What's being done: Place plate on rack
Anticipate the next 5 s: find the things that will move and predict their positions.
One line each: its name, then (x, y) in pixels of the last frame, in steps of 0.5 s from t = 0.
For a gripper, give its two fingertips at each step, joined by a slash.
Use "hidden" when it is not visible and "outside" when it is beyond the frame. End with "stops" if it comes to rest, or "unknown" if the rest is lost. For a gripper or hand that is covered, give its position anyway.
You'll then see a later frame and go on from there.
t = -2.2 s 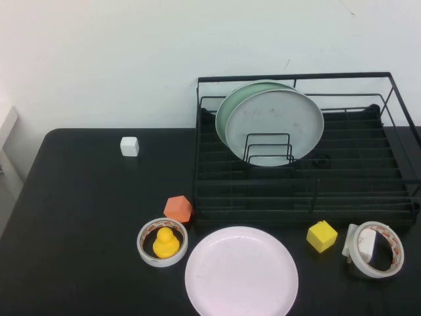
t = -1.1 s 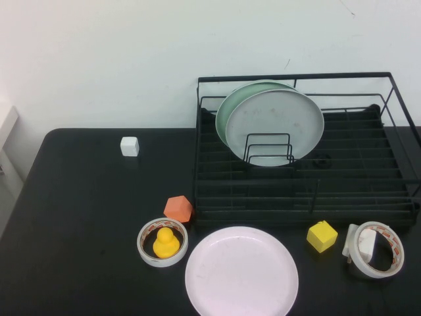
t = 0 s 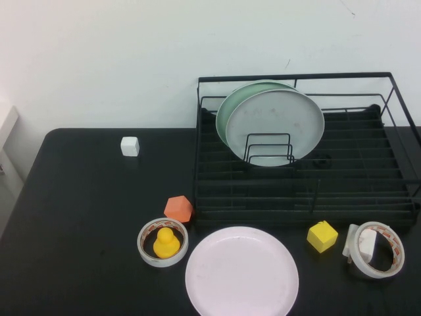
pink plate: (241, 275) (241, 275) (241, 275) (241, 275) (243, 275) (247, 276) (251, 277) (256, 286) (295, 276) (317, 255) (328, 238)
robot's left gripper: outside (41, 232)/(41, 232) (153, 261)/(173, 265) (175, 280)/(200, 279) (176, 281)/(200, 279) (184, 274)/(205, 271) (188, 277)/(208, 275) (204, 282)/(205, 282) (245, 264)/(245, 264) (254, 216)/(254, 216) (255, 205)/(256, 205)
robot's right gripper: outside outside outside outside outside outside outside outside outside outside (420, 251)/outside

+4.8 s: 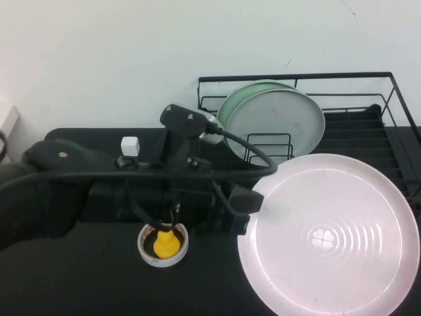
pink plate: (328, 240) (327, 236) (329, 178) (325, 102) (304, 73) (284, 92) (273, 107) (273, 112) (274, 133) (274, 138) (274, 138)
robot's left gripper: (258, 202)/(259, 202) (254, 201)/(255, 201) (229, 181)/(253, 196) (171, 179)/(175, 181) (74, 246)/(75, 246) outside outside outside outside outside outside
robot's right gripper: outside (368, 238)/(380, 227) (361, 171)/(365, 165) (356, 66)/(360, 58) (323, 47)/(325, 39) (300, 80)/(301, 73) (293, 84)/(295, 77) (293, 86)/(295, 79) (289, 107)/(294, 92) (300, 49)/(310, 27) outside

